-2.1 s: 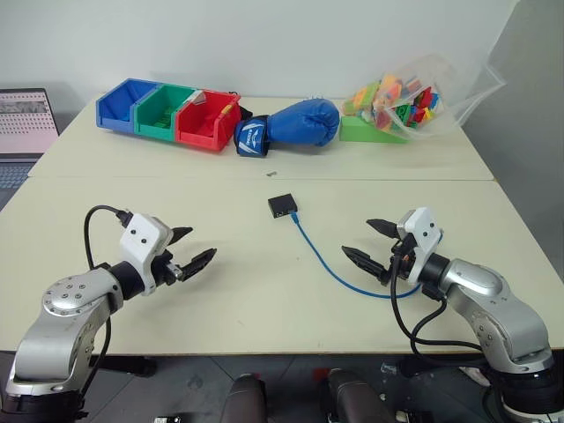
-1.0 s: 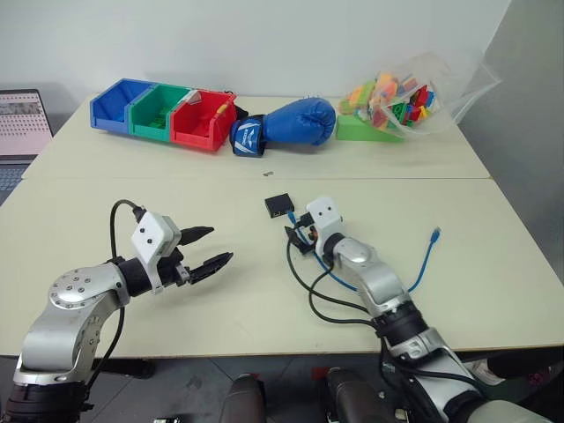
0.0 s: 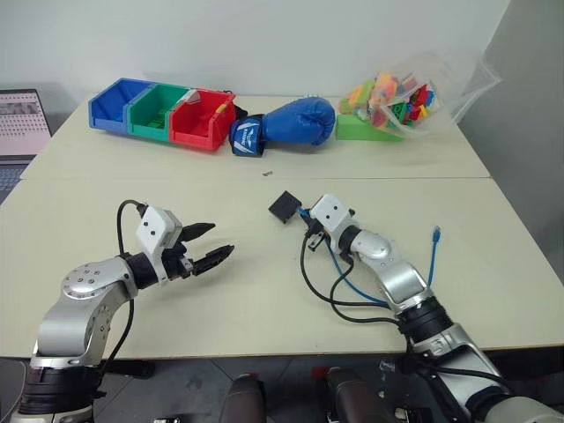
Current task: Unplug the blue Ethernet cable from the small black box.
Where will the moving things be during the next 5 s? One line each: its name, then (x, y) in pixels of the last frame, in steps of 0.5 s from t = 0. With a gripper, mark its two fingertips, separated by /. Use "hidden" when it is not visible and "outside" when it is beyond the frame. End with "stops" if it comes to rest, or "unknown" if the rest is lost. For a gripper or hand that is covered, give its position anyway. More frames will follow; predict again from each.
small black box: (285, 206) (254, 247) (246, 248) (250, 254) (255, 265) (257, 265) (257, 266) (257, 268) (258, 272) (258, 278) (257, 282)
blue Ethernet cable: (375, 271) (371, 268) (368, 263) (370, 265) (375, 275) (377, 275) (377, 276) (377, 277) (378, 279) stops
left gripper: (216, 225)/(234, 246) (243, 234)/(251, 251) (246, 236)/(250, 250) (249, 244)/(252, 253) (254, 257)/(256, 265) (256, 257)/(258, 267) (256, 258)/(258, 268) (256, 259)/(258, 269) (256, 263)/(258, 273) (256, 269)/(258, 279) (256, 273)/(257, 284)
right gripper: (304, 211)/(300, 214) (277, 233)/(277, 240) (270, 232)/(270, 240) (274, 235)/(274, 248) (279, 241)/(280, 271) (279, 248)/(276, 270) (282, 252)/(278, 271) (279, 255)/(276, 271) (279, 260)/(276, 270) (282, 267)/(278, 276) (283, 269)/(279, 279)

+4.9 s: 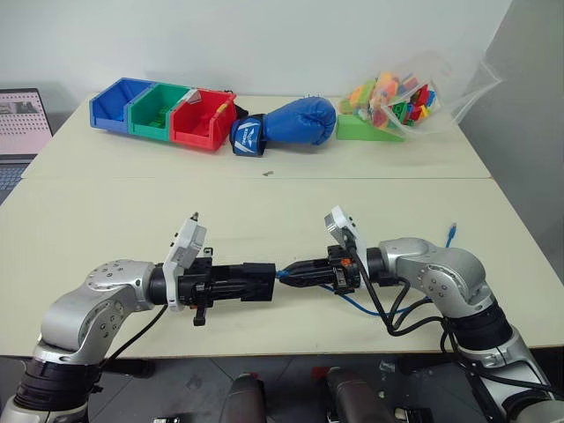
small black box: (258, 282) (254, 281) (248, 276) (259, 269) (262, 270) (264, 271) (262, 275) (253, 269) (236, 252) (207, 189) (198, 203)
blue Ethernet cable: (379, 284) (377, 281) (372, 276) (379, 275) (380, 274) (380, 272) (380, 270) (389, 266) (412, 251) stops
left gripper: (256, 273)/(258, 284) (252, 272)/(254, 283) (248, 267)/(249, 278) (257, 261)/(259, 271) (261, 262)/(262, 271) (262, 263)/(264, 273) (261, 267)/(264, 276) (251, 261)/(254, 271) (234, 244)/(238, 253) (205, 183)/(212, 190) (196, 197)/(205, 203)
right gripper: (283, 270)/(279, 279) (282, 269)/(279, 277) (300, 249)/(294, 265) (285, 254)/(281, 269) (282, 256)/(279, 268) (282, 259)/(279, 269) (285, 262)/(281, 270) (302, 244)/(298, 251) (336, 196)/(331, 200) (318, 182)/(299, 207) (290, 199)/(275, 231)

